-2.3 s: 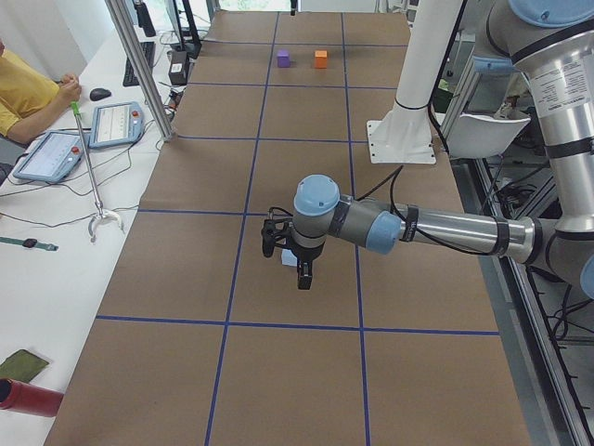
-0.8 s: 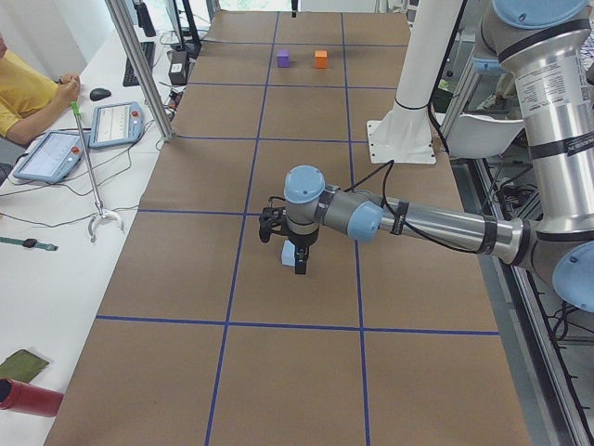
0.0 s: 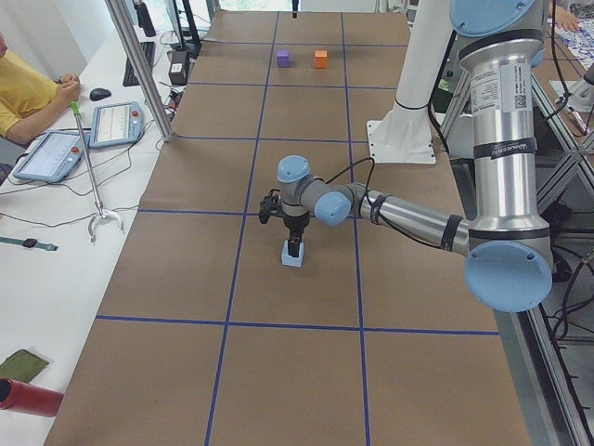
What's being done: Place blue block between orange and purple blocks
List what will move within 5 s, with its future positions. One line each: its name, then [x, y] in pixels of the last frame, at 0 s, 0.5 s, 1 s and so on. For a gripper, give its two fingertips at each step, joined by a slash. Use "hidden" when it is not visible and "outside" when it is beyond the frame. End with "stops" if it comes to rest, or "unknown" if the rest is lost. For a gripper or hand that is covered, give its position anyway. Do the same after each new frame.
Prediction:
light blue block: [292, 255] [292, 255] [292, 255] [292, 255] [294, 226] [296, 188] [298, 155] [299, 132] [300, 108] [300, 106] hidden
robot's left gripper: [295, 256]/[300, 234] [292, 264]/[297, 243] [289, 259]/[294, 238] [288, 264]/[293, 243] [289, 257]/[292, 244] [287, 209]/[287, 196] [301, 153]/[299, 143] [298, 114]/[296, 105] [300, 111]/[298, 103] [299, 107]/[300, 94] [291, 99]/[293, 85]
robot's right gripper: [296, 18]/[297, 12] [297, 20]/[297, 14] [297, 22]/[297, 15] [297, 23]/[297, 16] [299, 24]/[298, 19] [302, 33]/[298, 28] [301, 47]/[300, 43] [299, 61]/[299, 57] [300, 65]/[300, 61] [301, 69]/[301, 65] [301, 75]/[301, 70]

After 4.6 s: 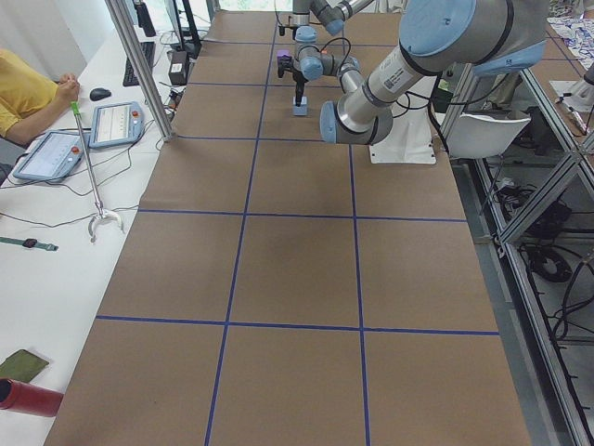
robot's left gripper: [298, 106]/[300, 92] [289, 100]/[290, 87] [283, 126]/[286, 110] [286, 141]/[289, 124] stops
robot's right gripper: [302, 70]/[301, 65] [301, 78]/[301, 73] [301, 93]/[303, 87] [300, 103]/[301, 95] [300, 107]/[300, 98] [300, 111]/[300, 102] [299, 110]/[299, 103] [297, 76]/[297, 71] [301, 50]/[302, 45] [302, 51]/[303, 46] [301, 55]/[302, 50]

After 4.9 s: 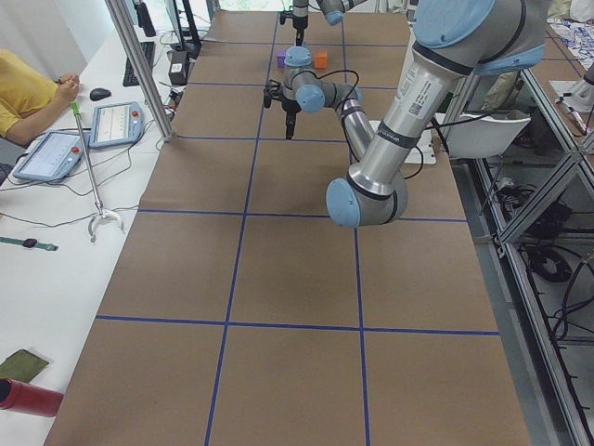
robot's left gripper: [289, 139]/[290, 122] [289, 139]/[290, 122] [289, 139]/[291, 122] [289, 139]/[291, 122] [290, 139]/[291, 122] [290, 139]/[291, 122] [290, 138]/[291, 121] [289, 139]/[290, 122] [290, 161]/[293, 143] [277, 203]/[286, 183] [261, 281]/[275, 254]
robot's right gripper: [301, 54]/[302, 49] [301, 58]/[303, 53] [300, 62]/[301, 57] [300, 62]/[302, 58] [301, 62]/[302, 57] [301, 61]/[303, 57] [301, 61]/[303, 54] [302, 59]/[303, 51] [299, 47]/[301, 41] [297, 34]/[298, 30] [296, 23]/[296, 18]

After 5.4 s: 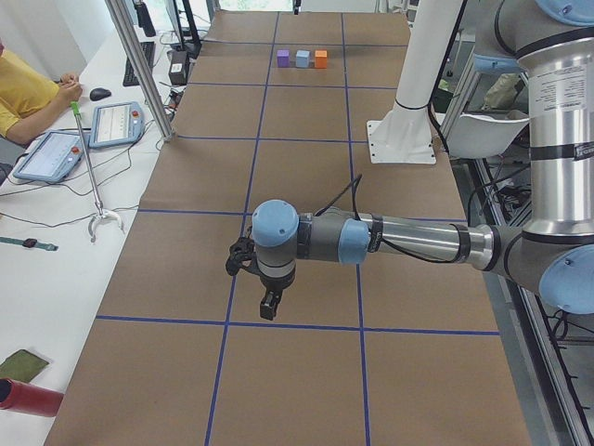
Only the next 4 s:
robot's left gripper: [272, 314]/[285, 283] [282, 325]/[292, 292] [284, 330]/[294, 296] [286, 333]/[295, 299] [282, 331]/[291, 297] stops

